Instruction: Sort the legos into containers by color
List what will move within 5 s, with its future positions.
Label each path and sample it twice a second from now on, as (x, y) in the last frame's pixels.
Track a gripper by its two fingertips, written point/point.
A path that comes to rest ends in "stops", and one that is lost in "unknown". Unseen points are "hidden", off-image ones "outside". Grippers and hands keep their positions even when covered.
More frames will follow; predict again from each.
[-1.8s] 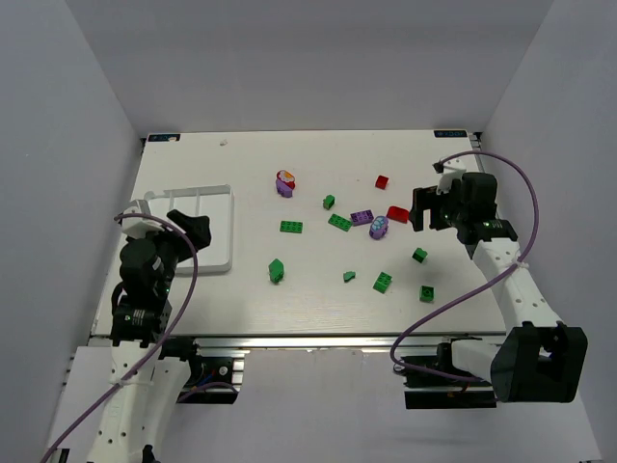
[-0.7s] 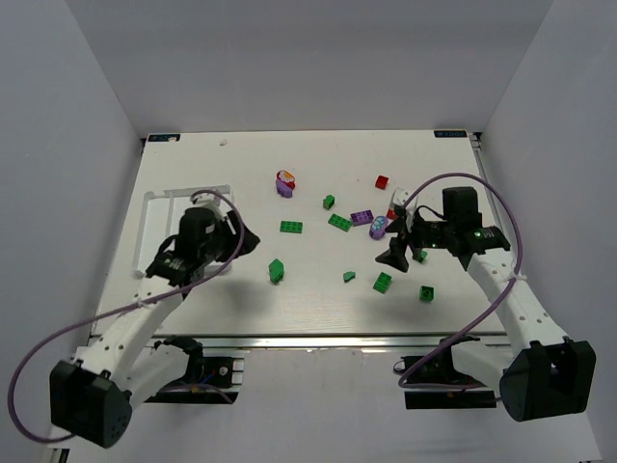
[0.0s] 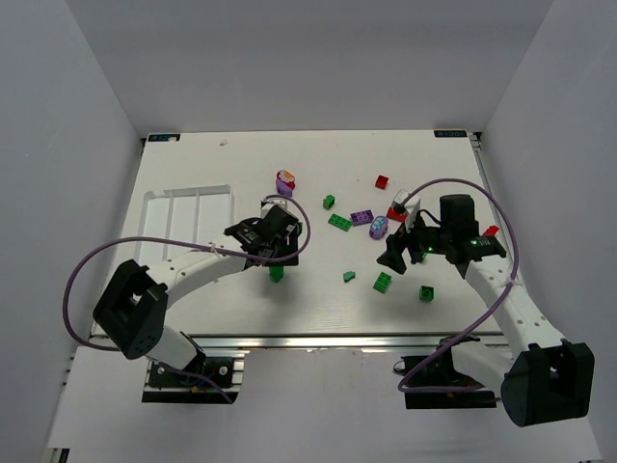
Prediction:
small green brick: (277, 267) (277, 267) (277, 267) (285, 267) hidden hidden hidden (346, 211) (346, 220) (346, 230) (343, 236)
green square brick: (277, 275) (277, 275) (277, 275) (285, 274) hidden hidden hidden (352, 213) (352, 222) (354, 231) (352, 236)
robot's left gripper: (266, 259)/(291, 258) (261, 264)/(286, 267) (267, 266)/(290, 272) (272, 267)/(287, 271) (310, 246)/(324, 243) (338, 227)/(349, 218) (344, 223)/(354, 213) (344, 222)/(354, 211) (335, 224)/(354, 206) (304, 205)/(324, 204) (316, 219)/(332, 235)
robot's right gripper: (377, 259)/(391, 237) (377, 261)/(391, 240) (376, 262)/(391, 241) (376, 263)/(390, 242) (356, 260)/(370, 248) (335, 237)/(355, 234) (339, 225)/(356, 225) (342, 223)/(351, 223) (345, 220)/(352, 218) (350, 233)/(354, 227) (352, 242)/(353, 229)

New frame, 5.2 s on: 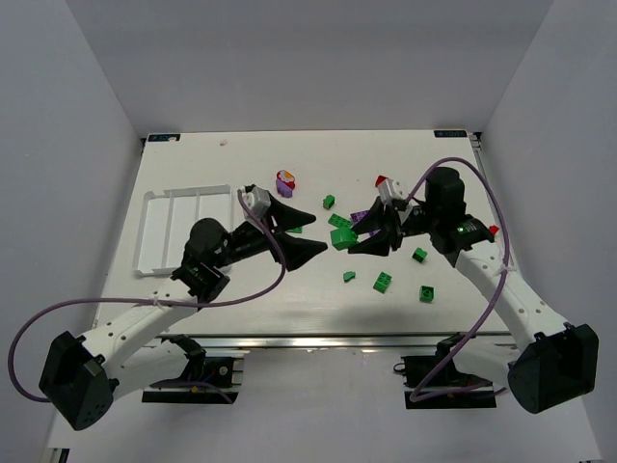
small green brick: (339, 238) (330, 239) (326, 236) (323, 235) (318, 232) (301, 229) (281, 227) (244, 227) (214, 228) stops
green square brick: (348, 238) (339, 238) (335, 236) (331, 236) (331, 233) (334, 228) (335, 224) (325, 227) (311, 229) (274, 233) (226, 226)
robot's left gripper: (316, 218)/(326, 243) (317, 222)/(328, 247) (316, 220)/(327, 246) (319, 222)/(327, 245) (322, 229)/(326, 241) (316, 230)/(321, 242) (266, 217)/(276, 220) (209, 223)/(220, 219) (205, 226)/(215, 222) (198, 220)/(220, 212) (174, 186)/(204, 171)
robot's right gripper: (345, 248)/(343, 235) (337, 250)/(333, 236) (333, 248)/(329, 235) (330, 247)/(326, 234) (329, 245)/(326, 232) (330, 242)/(327, 230) (333, 235)/(332, 223) (337, 232)/(339, 221) (333, 239)/(336, 229) (309, 237)/(311, 227) (266, 247)/(269, 238)

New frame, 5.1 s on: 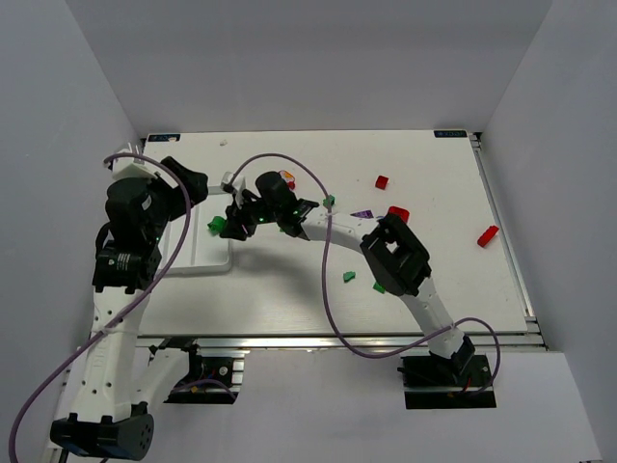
green square brick: (219, 225) (209, 228) (211, 248) (212, 248) (212, 248) (212, 248) (212, 248) hidden hidden hidden hidden
long green flat plate: (291, 227) hidden hidden (291, 227) (291, 227) (291, 227) (291, 227) (291, 227) (291, 227) (291, 227) (274, 221)
robot's left gripper: (175, 191)/(203, 175) (179, 194)/(205, 177) (194, 193)/(214, 181) (253, 209)/(263, 204) (260, 210)/(282, 191) (255, 220)/(277, 200) (281, 237)/(302, 217) (290, 236)/(307, 215) (285, 236)/(301, 218) (276, 234)/(288, 221) (277, 238)/(291, 224)
robot's right gripper: (219, 234)/(223, 225) (208, 238)/(212, 229) (231, 235)/(238, 212) (337, 207)/(344, 189) (363, 209)/(376, 191) (379, 224)/(393, 198) (379, 233)/(397, 208) (380, 233)/(398, 209) stops

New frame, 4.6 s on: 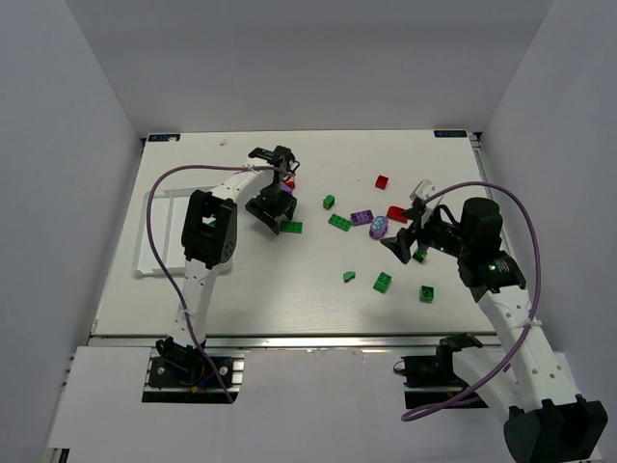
long green flat plate: (291, 227) (272, 220) (253, 214) (233, 208) (212, 214) (201, 232) (199, 236) stops
robot's left gripper: (276, 234)/(288, 221) (277, 238)/(291, 224) (286, 237)/(295, 227) (287, 233)/(294, 226) (245, 202)/(255, 198) (200, 216)/(211, 214) (190, 218)/(216, 213) (190, 198)/(220, 185) (201, 212)/(227, 197) (197, 220)/(223, 203) (190, 230)/(216, 212)
robot's right gripper: (381, 238)/(400, 213) (380, 238)/(400, 214) (380, 238)/(400, 213) (382, 237)/(399, 216) (387, 233)/(387, 233) (387, 235)/(389, 233) (383, 242)/(396, 227) (388, 267)/(402, 245) (377, 276)/(395, 271) (374, 276)/(396, 280) (373, 272)/(391, 276)

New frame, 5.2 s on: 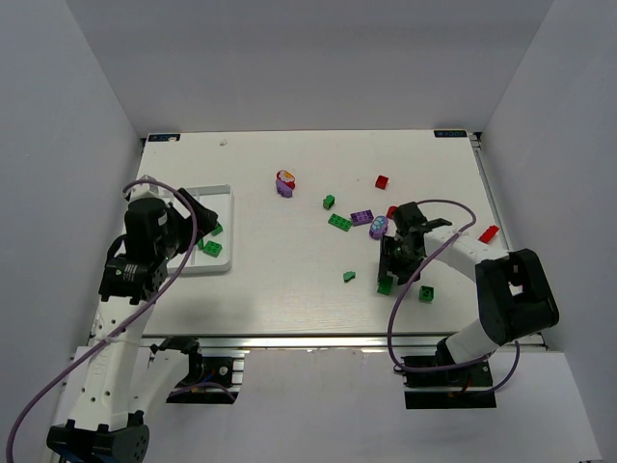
green rectangular brick: (385, 285) (388, 286) (328, 245) (237, 228) hidden hidden (213, 238) (215, 236) (215, 236) hidden hidden
robot's left gripper: (188, 233)/(214, 214) (186, 236)/(211, 217) (180, 220)/(206, 201) (164, 208)/(191, 191) (163, 213)/(191, 195) (166, 214)/(195, 197) (168, 214)/(197, 197) (180, 209)/(206, 194) (230, 202)/(234, 199) (272, 213)/(295, 202) (280, 195)/(301, 186)
robot's right gripper: (379, 279)/(398, 283) (381, 281)/(393, 282) (314, 237)/(321, 231) (215, 230)/(219, 222) (193, 226)/(199, 218) (198, 225)/(205, 216) (200, 238)/(213, 219) (233, 201)/(244, 181) (331, 179)/(332, 179) (382, 196)/(402, 181) (385, 220)/(404, 205)

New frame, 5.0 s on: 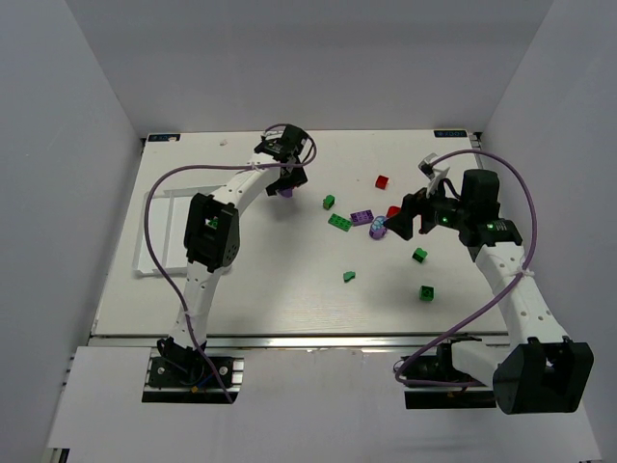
red rounded printed piece: (286, 179) hidden hidden hidden hidden (286, 181) (288, 207) (298, 225) (308, 234) (313, 237) (314, 235)
purple curved piece: (283, 189) (283, 189) (283, 189) hidden hidden hidden hidden hidden (299, 235) (304, 238) (306, 237)
robot's left gripper: (275, 193)/(295, 186) (275, 194)/(292, 188) (277, 190)/(290, 186) (275, 195)/(287, 192) (274, 193)/(281, 191) (273, 199)/(279, 197) (274, 227)/(279, 226) (289, 243)/(294, 242) (297, 250)/(303, 249) stops
robot's right gripper: (384, 221)/(404, 207) (383, 219)/(402, 206) (383, 219)/(401, 206) (382, 220)/(401, 206) (382, 220)/(400, 207) (382, 219)/(400, 207) (371, 228)/(385, 221) (328, 229)/(342, 237) (311, 229)/(324, 238) (307, 230)/(318, 237) (309, 233)/(316, 237)

